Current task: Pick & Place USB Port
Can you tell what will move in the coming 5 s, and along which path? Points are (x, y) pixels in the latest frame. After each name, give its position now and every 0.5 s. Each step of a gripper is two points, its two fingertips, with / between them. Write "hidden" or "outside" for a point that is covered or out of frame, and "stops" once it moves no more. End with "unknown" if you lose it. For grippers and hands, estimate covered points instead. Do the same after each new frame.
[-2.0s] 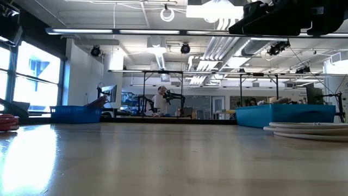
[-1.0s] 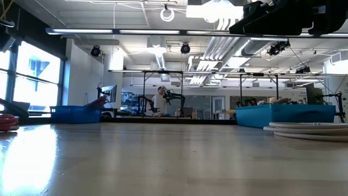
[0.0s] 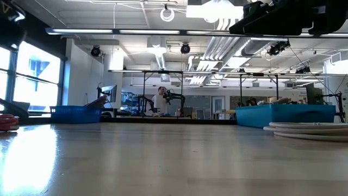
red cable bundle: (5, 123) (6, 123) (6, 123) (7, 123) (35, 122) (63, 122) (80, 121) stops
robot's left gripper: outside outside outside outside (32, 73)/(32, 73) (70, 50)/(70, 50) (84, 68)/(84, 68) (90, 84)/(90, 84) (88, 87)/(92, 88) (81, 113)/(85, 115) (76, 131)/(79, 132)
robot's right gripper: (242, 29)/(229, 29) (242, 30)/(230, 31) (243, 31)/(230, 32) (243, 32)/(230, 33) (242, 31)/(230, 32) (244, 34)/(231, 35) (248, 45)/(235, 46) (255, 39)/(240, 42) (267, 34)/(249, 37) (267, 35)/(249, 38) (269, 43)/(251, 45)

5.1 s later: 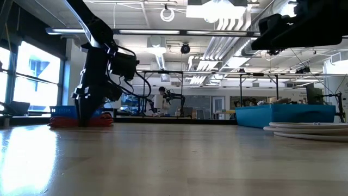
red cable bundle: (80, 121) (79, 120) (100, 87) (94, 77) (93, 77) (92, 84) (92, 93) (91, 102) (91, 105) stops
robot's left gripper: (74, 132)/(76, 133) (79, 124)/(79, 124) (102, 89)/(102, 89) (95, 79)/(96, 79) (95, 79)/(96, 79) (93, 85)/(94, 85) (87, 106)/(88, 106) (90, 110)/(92, 110) (87, 100)/(90, 101) (102, 78)/(104, 81) (129, 54)/(124, 54)
robot's right gripper: (270, 43)/(251, 46) (270, 45)/(252, 47) (270, 45)/(252, 47) (267, 49)/(251, 50) (265, 58)/(249, 56) (262, 70)/(249, 67) (262, 70)/(249, 68) (264, 72)/(250, 70) (263, 72)/(250, 69) (261, 72)/(249, 69) (261, 91)/(255, 89)

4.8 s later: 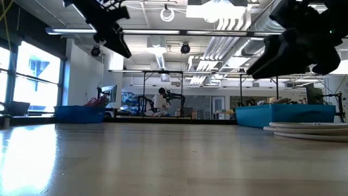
coiled white cable: (314, 131) (314, 131) (315, 131) (319, 132) (320, 132) (321, 132) (299, 126) (279, 119) (264, 105) (247, 84) (249, 57)
robot's left gripper: (130, 56)/(129, 58) (123, 62)/(114, 62) (109, 77)/(99, 77) (96, 78)/(85, 77) (92, 76)/(80, 76) (93, 76)/(82, 75) (99, 74)/(90, 72) (143, 49)/(141, 48) (146, 30)/(138, 27) (145, 41)/(143, 41) (126, 28)/(126, 28)
robot's right gripper: (250, 74)/(245, 70) (293, 101)/(282, 107) (314, 125)/(308, 126) (323, 127)/(312, 127) (316, 113)/(306, 115) (331, 147)/(318, 145) (310, 145)/(309, 145) (276, 116)/(275, 116) (267, 104)/(266, 104) (254, 89)/(253, 89) (241, 10)/(240, 10)

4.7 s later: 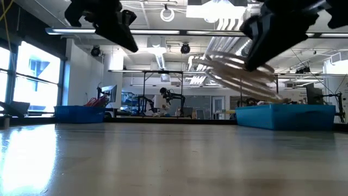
coiled white cable: (240, 76) (255, 44) (271, 27) (285, 63) (288, 87) (287, 96) (285, 101) stops
robot's left gripper: (136, 49)/(136, 49) (109, 4)/(109, 4) outside (73, 19)/(73, 19) (73, 20)/(73, 20) (72, 21)/(72, 21) (71, 21)/(71, 21) (69, 26)/(69, 26) (54, 59)/(54, 59) (46, 66)/(46, 66) (44, 56)/(44, 56)
robot's right gripper: (246, 73)/(245, 73) outside (271, 14)/(271, 14) (279, 49)/(279, 49) (278, 78)/(278, 78) (277, 91)/(277, 91) (276, 95)/(279, 97) (262, 74)/(268, 81) (262, 41)/(257, 54) (280, 20)/(264, 35) (277, 24)/(263, 35)

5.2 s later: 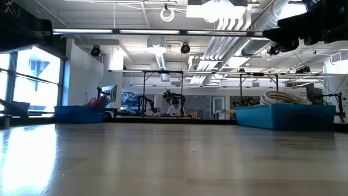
robot's left gripper: (34, 39)/(34, 39) outside outside outside outside (28, 12)/(28, 12) (52, 26)/(52, 26) (53, 27)/(53, 27) (54, 27)/(54, 27) (60, 32)/(60, 32) (61, 34)/(61, 34)
robot's right gripper: (277, 24)/(263, 33) (276, 21)/(264, 30) (275, 17)/(263, 27) (272, 38)/(262, 43) (271, 33)/(261, 40) (271, 32)/(261, 39) (276, 29)/(262, 35) (281, 12)/(267, 23) (292, 8)/(275, 18) (273, 49)/(265, 54) (272, 49)/(265, 58)

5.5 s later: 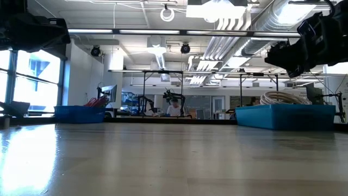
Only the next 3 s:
robot's right gripper: (269, 55)/(265, 60) (264, 67)/(264, 68) stops

